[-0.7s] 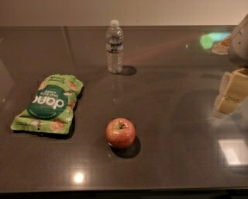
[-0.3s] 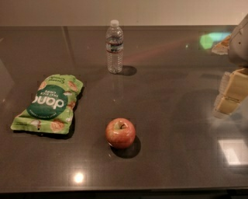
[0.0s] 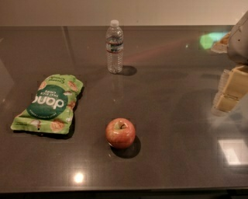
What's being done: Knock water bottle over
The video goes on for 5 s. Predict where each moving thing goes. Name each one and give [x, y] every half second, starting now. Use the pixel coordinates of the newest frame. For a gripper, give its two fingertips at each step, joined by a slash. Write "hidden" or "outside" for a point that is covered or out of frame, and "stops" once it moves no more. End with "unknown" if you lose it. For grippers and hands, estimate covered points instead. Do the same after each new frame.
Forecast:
robot gripper with yellow fingers: [217, 114]/[212, 50] [203, 104]/[201, 44] [187, 92]/[188, 38] [169, 80]/[174, 32] [150, 68]/[161, 26] [134, 64]/[147, 26] [118, 59]/[133, 26] [113, 56]/[129, 25] [109, 52]/[123, 27] [108, 47]/[116, 31] [110, 45]/[117, 33]

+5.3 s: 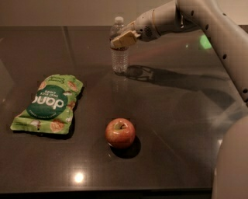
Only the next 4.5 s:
clear plastic water bottle: [120, 47] [130, 49] [141, 54] [152, 59] [164, 65] [165, 69] [166, 72] [166, 75] stops
robot gripper with yellow fingers: [113, 44]/[119, 33] [124, 48]/[128, 35] [134, 54]/[137, 40] [144, 61]/[147, 47] [154, 68]/[156, 54] [155, 72]/[156, 58] [157, 76]/[157, 63] [158, 79]/[157, 66] [157, 81]/[156, 68] [157, 82]/[156, 68]

